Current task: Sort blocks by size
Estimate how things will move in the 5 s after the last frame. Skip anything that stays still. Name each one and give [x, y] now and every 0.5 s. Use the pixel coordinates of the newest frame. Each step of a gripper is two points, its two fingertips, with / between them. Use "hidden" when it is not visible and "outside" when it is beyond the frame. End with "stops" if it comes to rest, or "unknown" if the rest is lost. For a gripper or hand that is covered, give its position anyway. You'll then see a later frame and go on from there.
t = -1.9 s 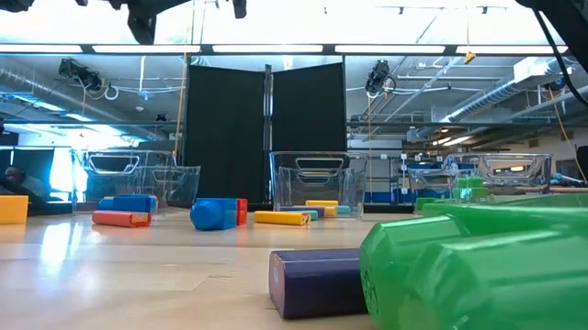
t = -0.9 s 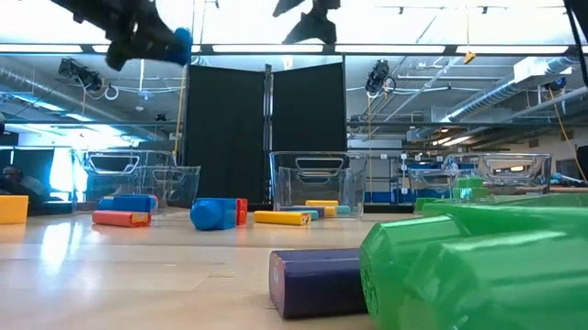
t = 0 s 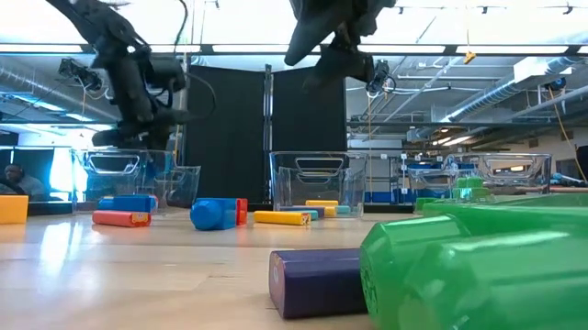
small blue block: [158, 139] [155, 173] [153, 187] [154, 191] [154, 198] [154, 203] stops
robot's left gripper: [150, 175]/[162, 171] [145, 194]/[159, 191] [144, 194]/[158, 191] [143, 194]/[157, 192] [140, 194]/[158, 192] [152, 186]/[169, 183] [174, 136]/[187, 129] [185, 93]/[191, 82] [198, 63]/[200, 43] [241, 71]/[235, 42] [284, 154]/[279, 141]
robot's right gripper: [290, 64]/[306, 93] [291, 64]/[307, 91] [291, 64]/[307, 91] [290, 64]/[305, 90] [288, 63]/[303, 89] [288, 66]/[303, 91] [288, 70]/[303, 92] [339, 88]/[350, 99] [428, 94]/[436, 111] [468, 95]/[465, 112] [496, 91]/[485, 110]

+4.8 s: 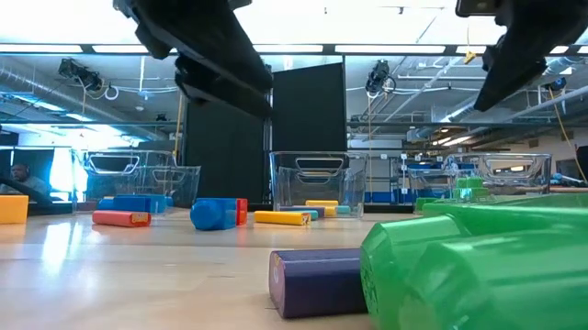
purple bar block: [358, 280] [358, 280] [358, 280] [358, 280] [358, 280] [358, 280] [372, 251] [389, 215] [406, 179] [380, 157] [343, 139]
large green studded block: [487, 269] [487, 269] [487, 269] [487, 269] [490, 269] [494, 269] [496, 269] [499, 269] stops
robot's left gripper: [267, 114]/[264, 88] [331, 163]/[329, 135] [325, 171]/[306, 146] [299, 180]/[264, 152] [349, 204]/[374, 177] [361, 220]/[391, 203] [374, 247]/[407, 252] [365, 255]/[377, 260] [391, 197]/[409, 189] [375, 95]/[387, 82] [333, 120]/[340, 114]
robot's right gripper: [487, 93]/[478, 111] [499, 90]/[487, 110] [501, 90]/[489, 110] [549, 74]/[533, 104] outside/[557, 100] outside/[581, 94] outside/[583, 93] outside/[583, 93] outside/[582, 90] outside/[562, 81] [531, 43]/[513, 77]

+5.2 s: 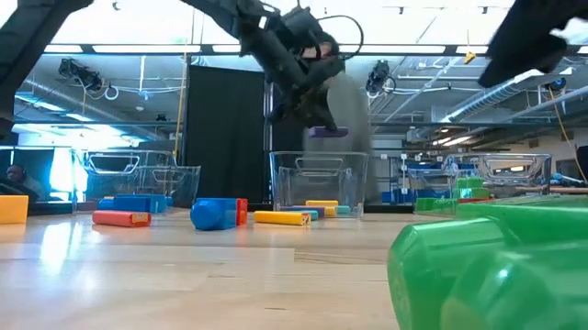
purple bar block: [328, 132] [321, 171] [317, 193] [313, 206] [311, 210] stops
robot's left gripper: [327, 133]/[333, 129] [324, 177]/[330, 175] [314, 195]/[322, 193] [311, 192]/[321, 188] [318, 129]/[329, 122] [344, 77]/[359, 59] [243, 83]/[248, 58] [187, 48]/[173, 27] [89, 53]/[48, 17] [80, 63]/[37, 29] [76, 63]/[32, 27]
robot's right gripper: [484, 63]/[479, 89] [427, 92]/[438, 108] [411, 97]/[425, 112] [407, 100]/[422, 114] [413, 98]/[426, 114] [489, 57]/[491, 82] [493, 35]/[494, 56] [435, 100]/[454, 109] [394, 134]/[441, 146] [442, 247]/[534, 249] [501, 316]/[542, 313]

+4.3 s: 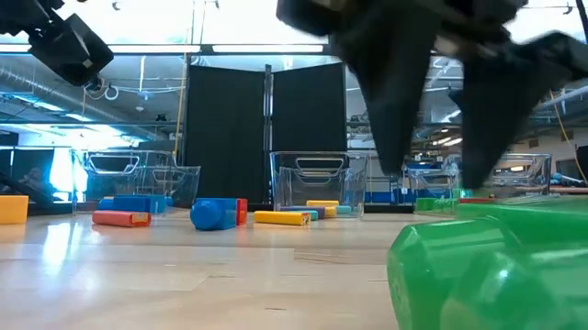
teal bar block: hidden hidden hidden hidden [387, 77] [324, 98] [319, 159] [321, 191] [320, 195] [319, 200] [319, 202]
robot's left gripper: [82, 58]/[39, 22] [76, 63]/[32, 28] [85, 36]/outside outside outside [149, 26]/outside [168, 42]/[164, 19] [170, 44]/[169, 23] [168, 45]/[165, 23] [146, 48]/[135, 25] [109, 82]/[67, 71]
robot's right gripper: [394, 173]/[472, 189] [498, 327]/[578, 319] [495, 315]/[536, 312] [458, 202]/[489, 204] [371, 75]/[388, 81] [305, 90]/[315, 96] [312, 166]/[321, 169] [309, 184]/[321, 187] [313, 147]/[326, 153] [320, 68]/[335, 78] [352, 48]/[374, 69]

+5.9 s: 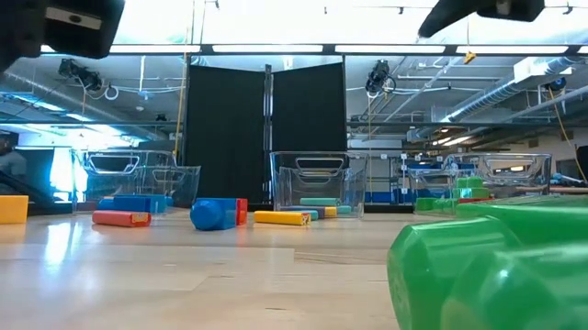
robot's right gripper: outside/[425, 35] outside/[462, 13] outside/[456, 14] outside/[450, 13] outside outside outside outside stops

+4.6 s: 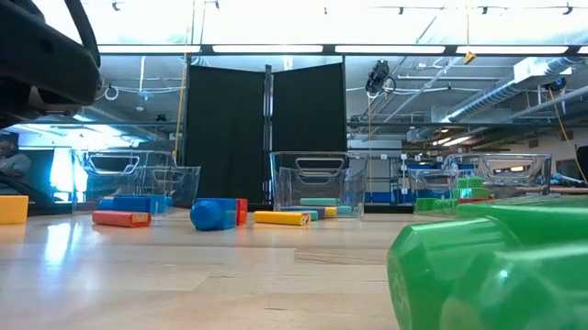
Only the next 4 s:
red studded block: hidden hidden hidden [270, 95] [324, 47] [342, 14] [346, 7] [351, 4] [352, 10]
robot's left gripper: outside outside [42, 136]/[68, 124] [237, 111]/[251, 95] [342, 52]/[343, 32] [346, 24]/[343, 1] [352, 15]/outside [354, 12]/outside [354, 20]/outside
robot's right gripper: outside outside outside [543, 52]/[545, 82] [446, 31]/[459, 56] outside/[380, 9] outside/[353, 10] outside/[344, 7] outside/[343, 11]

